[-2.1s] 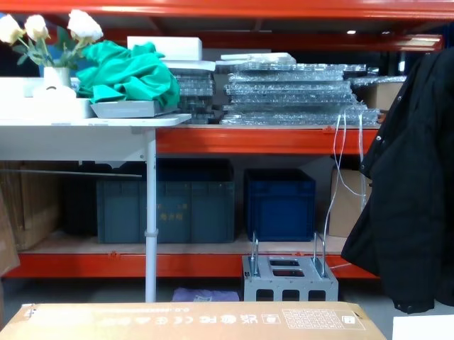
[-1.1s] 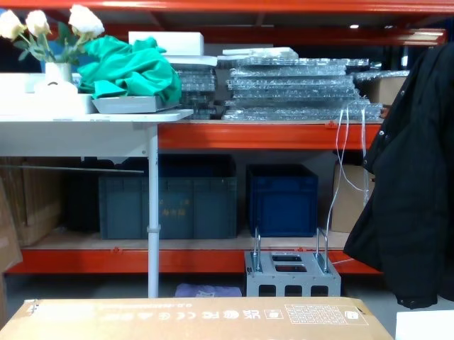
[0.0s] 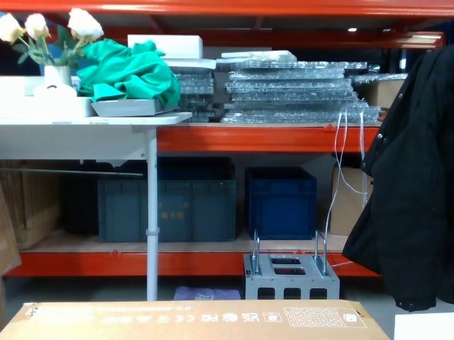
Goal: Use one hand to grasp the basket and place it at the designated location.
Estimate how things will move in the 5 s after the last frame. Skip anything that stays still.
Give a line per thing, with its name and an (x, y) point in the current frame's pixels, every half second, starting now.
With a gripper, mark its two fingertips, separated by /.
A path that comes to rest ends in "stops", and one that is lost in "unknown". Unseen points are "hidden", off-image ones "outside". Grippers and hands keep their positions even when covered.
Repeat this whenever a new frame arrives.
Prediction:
clear plastic basket with brown handle: hidden hidden hidden (441, 216) (429, 227) (417, 239) (395, 250) (370, 261) (351, 276) (330, 287) (317, 304)
black robot gripper: outside outside outside outside outside outside outside (442, 245)/(447, 236) (409, 279)/(418, 268) (381, 318)/(392, 311) (370, 338)/(384, 336)

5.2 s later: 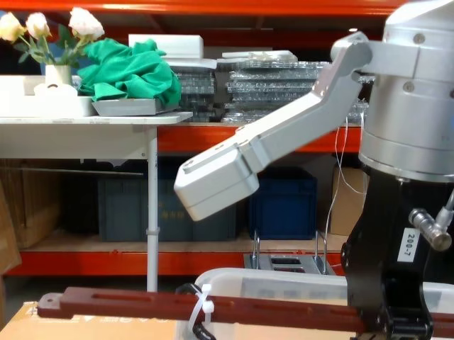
clear plastic basket with brown handle: (312, 312) (318, 322) (323, 330) stops
black robot gripper: (367, 339)/(383, 339) outside outside outside outside (346, 322)/(390, 332) (359, 277)/(400, 313) (372, 227)/(411, 281) (381, 190)/(424, 238) (383, 199)/(432, 252) (375, 234)/(425, 295)

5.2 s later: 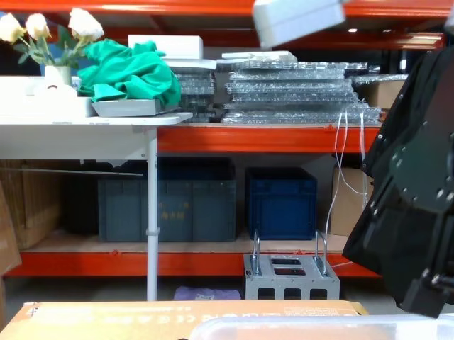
clear plastic basket with brown handle: (323, 329) (323, 329) (323, 329) (323, 329) (323, 329) (323, 329) (323, 329) (320, 326) (316, 322) (318, 310) (329, 292)
black robot gripper: (370, 251)/(419, 314) (356, 283)/(404, 339) (362, 327)/(415, 339) (369, 339)/(422, 339) outside outside outside outside outside (380, 334)/(393, 333) (397, 307)/(407, 301)

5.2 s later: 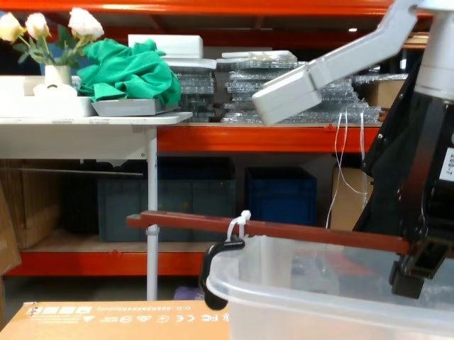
clear plastic basket with brown handle: (333, 285) (355, 265) (377, 246) (400, 223) (428, 198) (447, 190) hidden hidden hidden hidden hidden

